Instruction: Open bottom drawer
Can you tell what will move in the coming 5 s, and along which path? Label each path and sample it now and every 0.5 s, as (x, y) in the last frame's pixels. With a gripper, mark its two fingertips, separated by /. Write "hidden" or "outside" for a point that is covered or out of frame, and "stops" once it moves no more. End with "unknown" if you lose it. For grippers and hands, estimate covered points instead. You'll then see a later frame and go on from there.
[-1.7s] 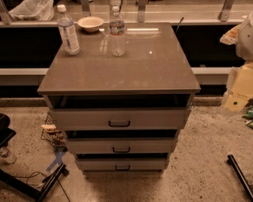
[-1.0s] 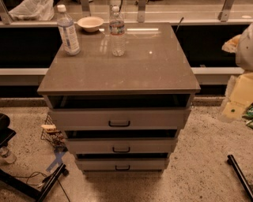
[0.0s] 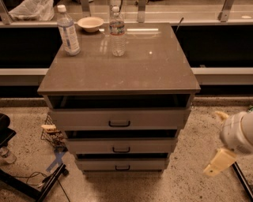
robot gripper with yellow fingers: (215, 113)/(205, 174) (193, 120)/(186, 176) (184, 122)/(178, 176) (181, 126)/(176, 180) (174, 140)/(173, 193) (166, 152)/(166, 200) (165, 160)/(165, 200) (162, 162)/(163, 200) (157, 160)/(157, 200) (152, 166)/(153, 200) (143, 170)/(144, 200)

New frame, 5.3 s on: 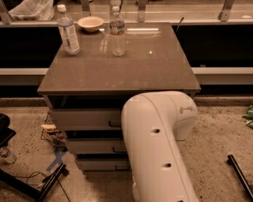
grey drawer with black handle: (122, 163) (122, 163) (122, 163) (122, 163) (122, 163) (122, 163) (122, 163) (122, 163) (122, 164) (122, 166) (122, 168)
robot gripper with yellow fingers: (136, 170)/(137, 200) (132, 169)/(132, 200) (128, 168)/(128, 200) (125, 166)/(124, 200) (124, 166)/(124, 200) (123, 165)/(123, 195) (123, 164)/(123, 189) (123, 165)/(123, 182) (123, 168)/(123, 180) (123, 171)/(123, 180) (124, 178)/(124, 184)

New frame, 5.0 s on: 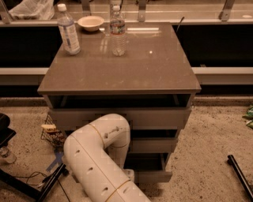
robot gripper with yellow fingers: (124, 178)/(124, 184) (125, 178)/(125, 184) (126, 179)/(126, 185) (126, 181)/(126, 188) (126, 183)/(126, 189) stops

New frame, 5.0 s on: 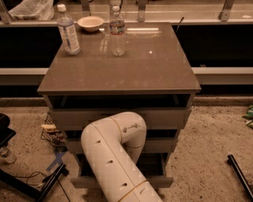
robot gripper with yellow fingers: (126, 183)/(126, 189) (126, 183)/(126, 189) (126, 183)/(126, 189) (126, 183)/(126, 189) (126, 183)/(126, 189) (127, 179)/(127, 191) (126, 175)/(126, 193) (126, 173)/(126, 192) (128, 169)/(128, 187) (130, 164)/(130, 182) (130, 161)/(130, 178)

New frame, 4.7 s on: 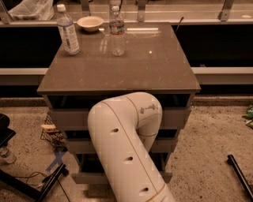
robot gripper with yellow fingers: (130, 163)/(130, 180) (130, 161)/(130, 177) (129, 159)/(129, 174) (129, 159)/(129, 174) (129, 159)/(129, 174) (131, 161)/(131, 175) (133, 163)/(133, 176) (135, 163)/(135, 176) (140, 163)/(140, 175) (142, 163)/(142, 174) (142, 163)/(142, 174)

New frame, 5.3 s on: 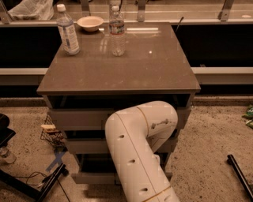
grey drawer with black handle: (122, 169) (122, 170) (122, 174) (122, 177) (122, 181) stops
robot gripper with yellow fingers: (142, 163)/(142, 174) (143, 166)/(143, 176) (146, 174)/(146, 182) (152, 182)/(152, 190) (156, 189)/(156, 198) (154, 191)/(154, 199) (152, 192)/(152, 200) (149, 192)/(149, 200) (149, 192)/(149, 200) (148, 192)/(148, 200) (150, 193)/(150, 200)

